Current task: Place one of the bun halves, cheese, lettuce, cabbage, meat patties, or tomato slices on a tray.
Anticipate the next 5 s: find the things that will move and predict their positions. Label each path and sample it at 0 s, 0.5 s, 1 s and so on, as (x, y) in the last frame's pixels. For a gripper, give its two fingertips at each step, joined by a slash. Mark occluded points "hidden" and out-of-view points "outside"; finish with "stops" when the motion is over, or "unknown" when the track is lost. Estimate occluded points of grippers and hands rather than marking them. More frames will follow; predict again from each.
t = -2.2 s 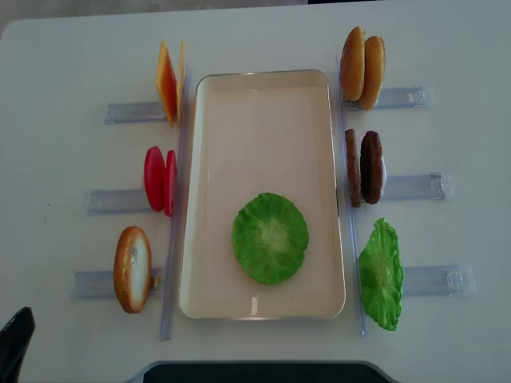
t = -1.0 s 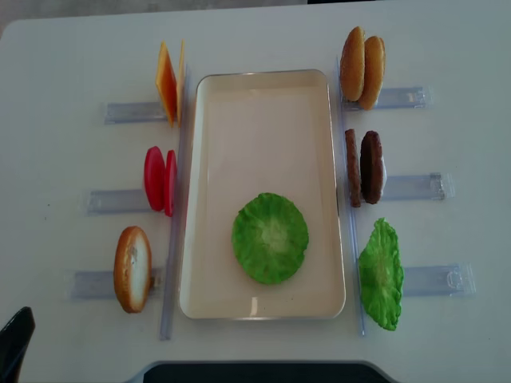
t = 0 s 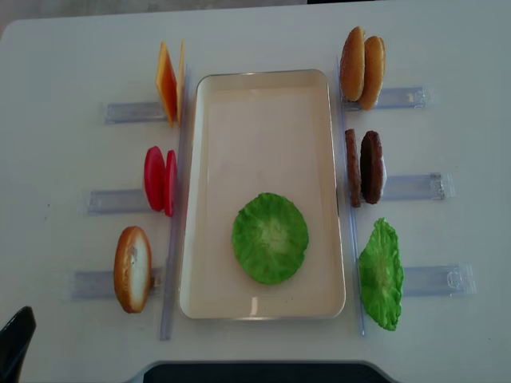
robot's left gripper: outside/(35, 293) outside/(22, 289) outside/(21, 255) outside/(29, 199) outside/(46, 166) (1, 173)/(52, 159) (21, 181)/(72, 169) (98, 187)/(148, 177) (126, 167)/(174, 154) (144, 170)/(189, 157) (152, 183)/(196, 170)

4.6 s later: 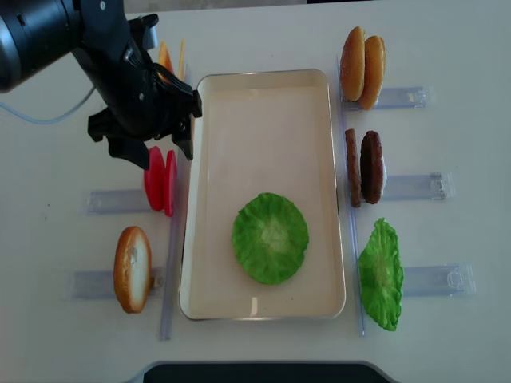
robot's left gripper: (144, 171)/(189, 158) (153, 181)/(197, 169) (150, 180)/(195, 168) (153, 186)/(197, 176) (146, 189)/(190, 181) (147, 191)/(191, 183) (152, 191)/(183, 186) (157, 196)/(165, 195) (154, 197)/(158, 196) (154, 168)/(159, 167) (145, 155)/(150, 154)

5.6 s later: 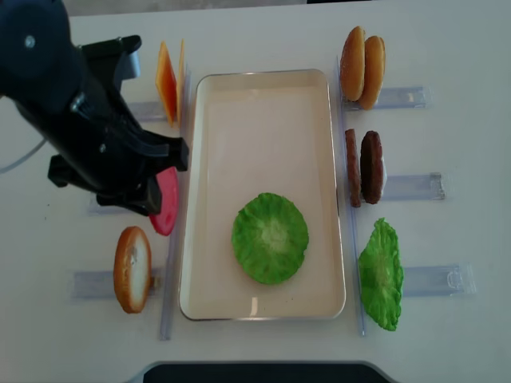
red tomato slice: (164, 196) (165, 214) (182, 227) (243, 217) (259, 225) (267, 214) (271, 213) (272, 212) (271, 218) (271, 221) (273, 223)
robot's left gripper: (155, 206)/(160, 205) (125, 235)/(130, 234) (175, 237)/(180, 236) (245, 203)/(249, 202) (265, 227)/(268, 226) (272, 223)/(275, 221) (274, 223)/(277, 222) (278, 217)/(281, 215) (278, 222)/(281, 220) (275, 222)/(278, 220) (280, 223)/(283, 221)

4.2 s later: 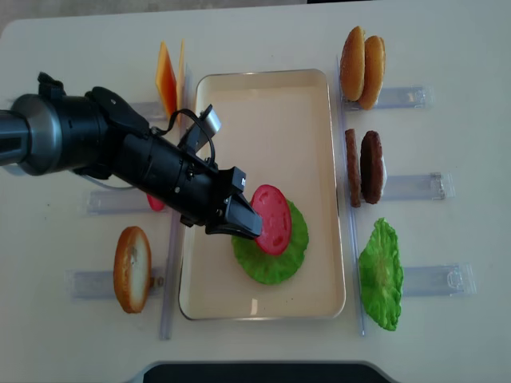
red tomato slice: (270, 220) (272, 222) (274, 223) (273, 224) (271, 224) (269, 229) (267, 233) stops
robot's left gripper: (276, 223)/(279, 221) (278, 218)/(281, 216) (280, 226)/(283, 224) (279, 226)/(282, 224) (274, 230)/(280, 226) (264, 239)/(283, 227) (252, 256)/(280, 240) (244, 257)/(273, 245) (240, 149)/(272, 140) (203, 127)/(237, 124) (94, 114)/(133, 118)

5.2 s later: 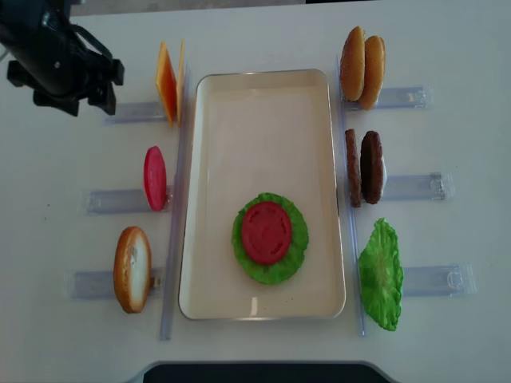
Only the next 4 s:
robot's left gripper: (59, 125)/(98, 121) (45, 146)/(82, 139) (11, 106)/(54, 100) outside/(39, 169) (2, 255)/(47, 255) outside/(34, 278) (1, 289)/(50, 295) stops

